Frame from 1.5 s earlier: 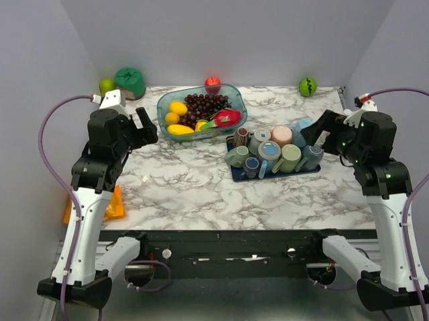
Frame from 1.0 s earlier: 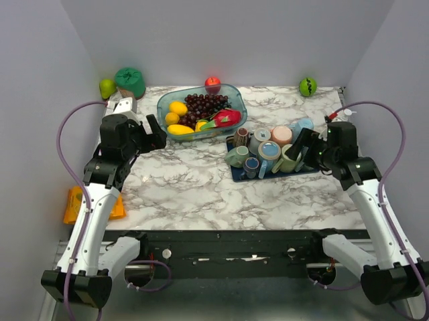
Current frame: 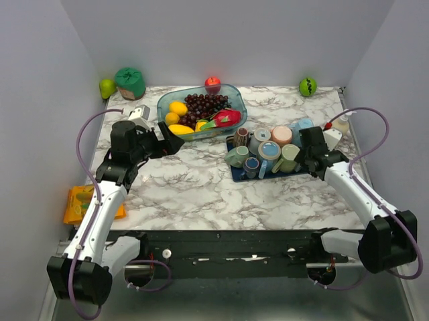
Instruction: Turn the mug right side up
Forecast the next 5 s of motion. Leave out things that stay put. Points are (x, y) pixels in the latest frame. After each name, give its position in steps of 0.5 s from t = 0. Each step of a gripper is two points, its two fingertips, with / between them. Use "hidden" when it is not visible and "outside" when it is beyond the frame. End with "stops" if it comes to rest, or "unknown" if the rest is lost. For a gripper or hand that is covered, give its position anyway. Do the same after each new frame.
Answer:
grey-blue faceted mug: (311, 157) (311, 157) (311, 157) (311, 157) (307, 152) (287, 128) (264, 110) (245, 106) (239, 103) (232, 108) (202, 122)
robot's left gripper: (165, 143)/(183, 140) (168, 142)/(186, 139) (168, 141)/(186, 138) (168, 141)/(186, 138) (167, 140)/(185, 137) (177, 136)/(193, 136) (221, 134)/(229, 137) (235, 129)/(239, 129) (237, 123)/(237, 122) (232, 123)/(233, 123) (186, 138)/(189, 138)
robot's right gripper: (303, 159)/(314, 165) (304, 154)/(315, 161) (303, 160)/(313, 167) (305, 163)/(305, 163) (310, 159)/(310, 160) (298, 137)/(298, 137) (258, 123)/(258, 123) (239, 122)/(239, 122) (238, 119)/(238, 119) (235, 125)/(238, 127) (242, 133)/(254, 137)

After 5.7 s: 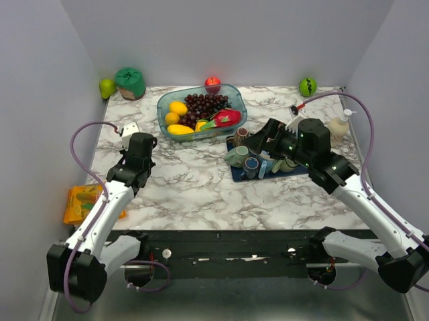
large light green mug: (289, 159) (289, 159) (289, 159) (289, 159) (289, 159) (289, 159) (289, 159) (290, 158) (291, 158) (292, 155) (281, 141)
robot's left gripper: (139, 160)/(143, 159) (139, 160)/(142, 159) (132, 162)/(149, 154) (123, 160)/(144, 149) (151, 147)/(172, 142) (160, 146)/(179, 143) (162, 148)/(180, 146) (162, 148)/(181, 146) (162, 149)/(181, 146) (162, 148)/(181, 146) (168, 146)/(186, 145)
robot's right gripper: (244, 141)/(260, 145) (247, 142)/(264, 147) (249, 144)/(266, 149) (262, 147)/(283, 155) (276, 166)/(294, 173) (277, 164)/(294, 171) (281, 162)/(294, 167) (285, 162)/(291, 164) (287, 164)/(287, 164) (290, 163)/(290, 163) (289, 149)/(289, 149)

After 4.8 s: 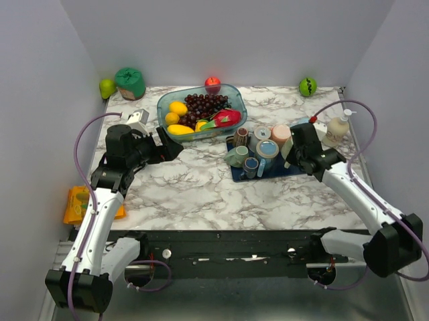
large light green mug: (293, 150) (264, 129) (235, 108) (230, 101) (228, 97) (200, 116) hidden hidden hidden hidden (160, 152)
robot's left gripper: (164, 148)/(182, 146) (185, 140)/(198, 141) (223, 138)/(231, 140) (233, 125)/(235, 126) (232, 123)/(232, 123) (203, 137)/(205, 137) (174, 164)/(176, 164) (163, 168)/(165, 167) (163, 168)/(165, 168) (156, 167)/(172, 166) (150, 148)/(171, 145)
robot's right gripper: (292, 156)/(292, 156) (271, 135)/(271, 135) (240, 123)/(240, 123) (233, 118)/(233, 118) (233, 118)/(233, 118) (239, 128)/(247, 129) (243, 140)/(260, 145) (242, 146)/(261, 151) (243, 150)/(262, 155) (248, 156)/(269, 162) (253, 159)/(274, 164)

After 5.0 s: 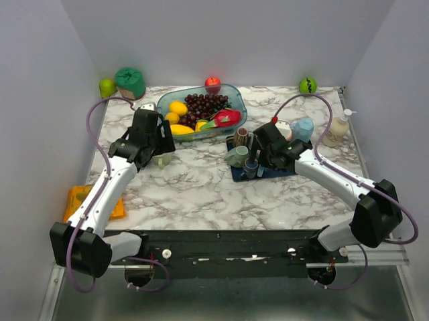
blue butterfly mug: (266, 154) (266, 154) (268, 155) (269, 155) (268, 154) (263, 142) (256, 127) (249, 112) (243, 97) stops
robot's left gripper: (150, 148)/(171, 144) (158, 141)/(180, 138) (159, 142)/(181, 139) (159, 142)/(181, 139) (160, 142)/(182, 139) (165, 143)/(186, 140) (187, 145)/(203, 142) (226, 136)/(233, 138) (239, 119)/(241, 120) (243, 114)/(244, 114) (243, 115)/(244, 115)
robot's right gripper: (253, 159)/(274, 164) (262, 160)/(280, 164) (268, 164)/(281, 167) (271, 166)/(277, 166) (271, 165)/(273, 165) (273, 165)/(276, 165) (272, 151)/(276, 152) (251, 129)/(253, 130) (245, 117)/(246, 117) stops

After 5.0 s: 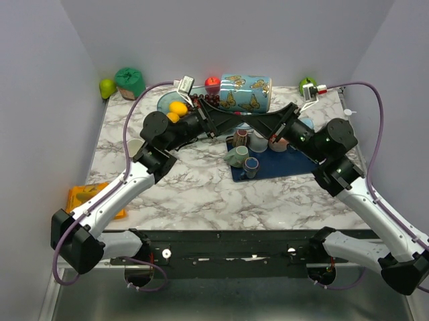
blue butterfly mug: (245, 95) (221, 109) (201, 133) (188, 149) stops
robot's left gripper: (243, 115)/(244, 115) (217, 125)/(221, 125) (189, 142)/(194, 142) (185, 161)/(189, 161) (185, 160)/(189, 160) (182, 159)/(192, 159) (174, 153)/(191, 152) (164, 146)/(185, 144) stops
robot's right gripper: (243, 117)/(244, 117) (246, 135)/(253, 135) (249, 143)/(264, 147) (249, 154)/(268, 160) (248, 164)/(268, 169) (248, 172)/(269, 177) (247, 172)/(268, 176) (244, 171)/(264, 177) (247, 171)/(267, 177) (256, 171)/(269, 174) (263, 170)/(268, 171)

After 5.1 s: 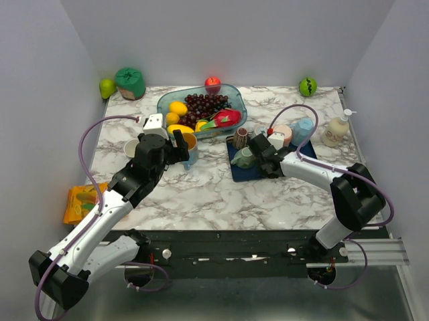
small dark blue mug: hidden hidden (263, 152) (251, 127) (245, 110) (243, 107) (246, 105) (248, 104) (225, 118) (189, 141) (164, 171)
robot's left gripper: (166, 145)/(187, 143) (167, 145)/(188, 144) (181, 143)/(201, 145) (213, 138)/(224, 143) (229, 130)/(233, 133) (235, 122)/(237, 123) (237, 119)/(238, 119) (243, 116)/(243, 116) (232, 120)/(232, 120) (181, 155)/(181, 155) (155, 182)/(155, 182)
robot's right gripper: (264, 170)/(268, 171) (265, 169)/(265, 169) (264, 159)/(264, 159) (248, 138)/(248, 138) (243, 123)/(243, 123) (242, 122)/(242, 122) (242, 122)/(242, 122) (243, 119)/(243, 119) (244, 136)/(250, 138) (251, 149)/(263, 155) (248, 154)/(261, 159)

